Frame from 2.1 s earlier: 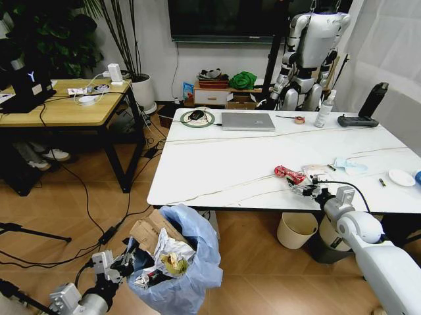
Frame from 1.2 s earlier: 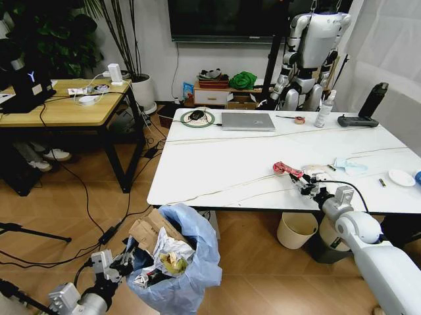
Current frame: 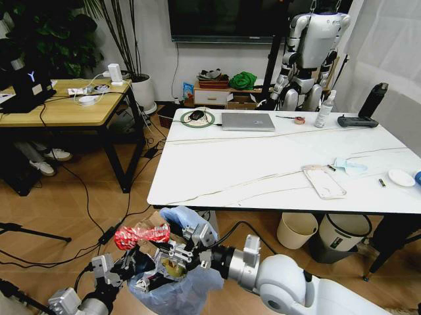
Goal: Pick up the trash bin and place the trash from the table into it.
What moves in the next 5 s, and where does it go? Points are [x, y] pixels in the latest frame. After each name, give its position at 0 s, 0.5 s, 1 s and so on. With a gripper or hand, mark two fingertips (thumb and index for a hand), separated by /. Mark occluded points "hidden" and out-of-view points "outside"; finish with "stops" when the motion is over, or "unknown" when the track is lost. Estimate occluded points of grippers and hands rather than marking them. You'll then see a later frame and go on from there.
trash bin with blue liner: [175, 261] [175, 263] [176, 263] [168, 271] [169, 273] [174, 272] [178, 274] [179, 275] stops
crushed red can: [142, 236] [145, 254] [142, 257] [137, 266] [140, 267] [146, 266] [148, 268] [149, 270] stops
clear plastic package: [324, 182] [324, 182] [324, 182] [324, 182] [324, 182] [324, 182] [324, 182] [322, 182] [315, 182] [304, 182] [289, 182]
light blue face mask: [350, 166] [350, 166] [350, 166] [350, 166] [350, 166] [350, 166] [350, 166] [348, 166] [342, 167] [332, 167] [319, 167]
small black battery: [332, 168] [332, 168] [332, 168] [332, 168] [332, 168] [332, 168] [332, 168] [329, 168] [323, 168] [313, 168] [299, 168]
small black battery: [382, 182] [382, 182] [382, 182] [382, 182] [382, 182] [382, 182] [382, 182] [380, 183] [373, 183] [362, 183] [348, 183]
robot's left gripper: [136, 246]/[137, 246] [137, 247]/[137, 247] [136, 247]/[137, 247] [131, 258]/[131, 258] [134, 256]/[134, 256] [140, 254]/[140, 254] [143, 257]/[143, 257] [143, 258]/[144, 258] [144, 260]/[145, 260] stops
robot's right gripper: [164, 231]/[156, 241] [178, 242]/[177, 244] [178, 209]/[172, 215] [266, 185]/[247, 189] [312, 214]/[288, 214] [322, 233]/[297, 231] [318, 235]/[293, 233] [319, 236]/[295, 233] [320, 236]/[297, 233] [323, 235]/[300, 231] [323, 234]/[300, 230]

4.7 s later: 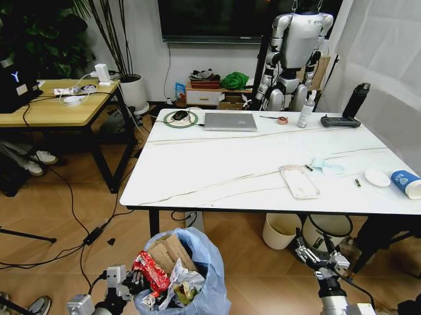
clear plastic package: [299, 182] [283, 182] [267, 182] [252, 182] [244, 182] [242, 182] stops
light blue face mask: [328, 167] [312, 167] [298, 167] [283, 167] [276, 167] [274, 167] stops
small black battery: [309, 168] [293, 168] [280, 168] [265, 169] [258, 168] [256, 168] stops
small black battery: [358, 183] [341, 183] [327, 183] [312, 183] [304, 184] [302, 183] stops
human hand on the left: outside outside [410, 224]/[402, 233] [396, 227]/[389, 237] [386, 229]/[380, 238] [384, 228]/[379, 238] [382, 228]/[378, 237] stops
human hand on the right: outside outside outside [412, 197]/[409, 201] [411, 197]/[407, 202] [408, 198]/[404, 203] stops
robot's left gripper: [146, 260]/[146, 260] [146, 260]/[147, 260] [148, 261]/[148, 261] [148, 261]/[148, 261] [148, 261]/[148, 261] [146, 261]/[146, 261] [139, 261]/[139, 261] stops
robot's right gripper: [323, 234]/[300, 231] [323, 233]/[300, 230] [323, 233]/[301, 230] [322, 233]/[300, 230] [324, 232]/[300, 230] [336, 197]/[308, 197] [296, 179]/[276, 176] [266, 181]/[244, 188] [249, 182]/[229, 192] [252, 183]/[236, 192] [247, 185]/[242, 188]

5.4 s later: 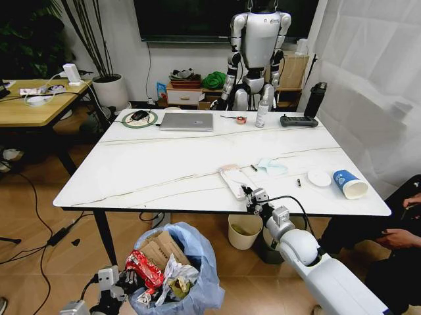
crushed red can: [145, 269] [146, 267] [144, 264] [147, 263] [149, 261] [149, 259] stops
clear plastic package: [238, 182] [232, 173] [170, 228] [170, 244] [171, 254] [173, 246] [175, 245] [176, 245] [174, 247] [171, 249] [169, 251]
robot's left gripper: [137, 259]/[138, 259] [139, 257]/[139, 257] [137, 254]/[137, 254] [139, 253]/[139, 253] [138, 252]/[138, 252] stops
robot's right gripper: [243, 188]/[243, 188] [244, 183]/[244, 183] [190, 236]/[190, 236] [186, 251]/[186, 252] [192, 262]/[192, 262] [194, 253]/[193, 254] [200, 244]/[188, 257] [216, 223]/[195, 242] [226, 218]/[204, 234] [212, 233]/[190, 251] [214, 214]/[191, 232]

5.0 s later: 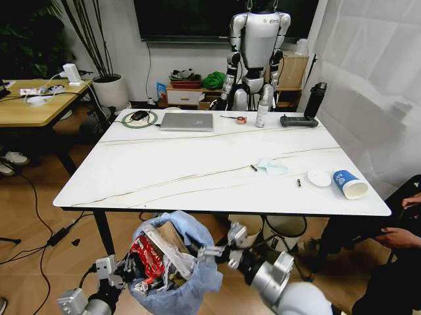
light blue face mask: [272, 167] [272, 167] [272, 167] [271, 167] [271, 167] [267, 162] [245, 166] [173, 205] [167, 220] [177, 230] [174, 229]
robot's right gripper: [214, 214]/[191, 232] [276, 177]/[252, 178] [287, 164]/[266, 163] [284, 164]/[268, 163] [277, 170]/[273, 170] [273, 168]/[273, 168] [261, 157]/[261, 157] [177, 213]/[177, 213] [173, 230]/[173, 230] [179, 239]/[179, 239] [181, 237]/[177, 240]

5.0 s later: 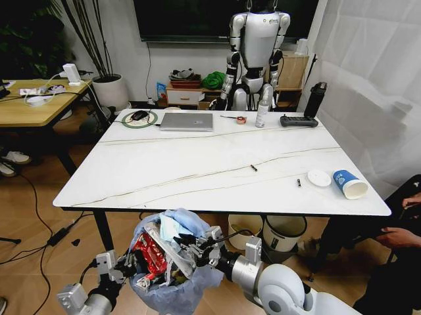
light blue face mask: [174, 229] [176, 236] [177, 241] [175, 240] [173, 239] stops
small black battery: [254, 168] [254, 168] [254, 168] [254, 168] [254, 168] [251, 169] [239, 165] [182, 226] hidden hidden hidden
robot's right gripper: [181, 237]/[177, 240] [192, 227]/[176, 238] [247, 166]/[227, 172] [264, 159]/[246, 163] [256, 168]/[245, 170] [253, 173]/[253, 173] [242, 168]/[242, 168] [187, 231]/[187, 231] [186, 238]/[185, 239] [209, 200]/[197, 209] [295, 177]/[275, 179]

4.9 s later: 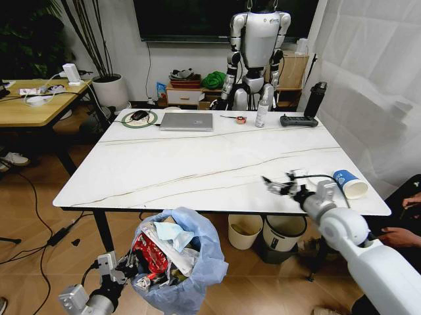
crushed red can: [151, 253] [151, 253] [151, 252] [151, 252] [151, 252] [150, 251] [150, 251] [152, 251] [155, 256] [158, 261] [159, 262]
clear plastic package: [170, 249] [170, 249] [170, 248] [170, 247] [169, 248] [169, 247] [169, 246] [170, 247] [174, 253] [178, 259] [178, 259]
light blue face mask: [173, 236] [173, 236] [173, 235] [173, 234] [173, 234] [172, 233] [172, 232] [174, 233] [178, 239] [182, 244] [182, 245]
small black battery: hidden [299, 183] [299, 183] [297, 183] [264, 174] [215, 196] [179, 233] hidden hidden hidden hidden
robot's left gripper: [139, 245]/[139, 244] [139, 244]/[139, 244] [139, 244]/[139, 244] [139, 243]/[139, 243] [139, 243]/[139, 243] [138, 243]/[138, 243] [139, 242]/[139, 242] [140, 243]/[140, 243] [145, 247]/[145, 247] [149, 250]/[149, 250] [149, 253]/[149, 253]
robot's right gripper: [286, 175]/[266, 178] [308, 182]/[289, 183] [308, 186]/[295, 186] [300, 187]/[298, 187] [282, 172]/[281, 172] [196, 215]/[196, 215] [187, 238]/[187, 238] [218, 209]/[207, 216] [307, 211]/[281, 212] [330, 224]/[302, 225] [324, 232]/[298, 232]

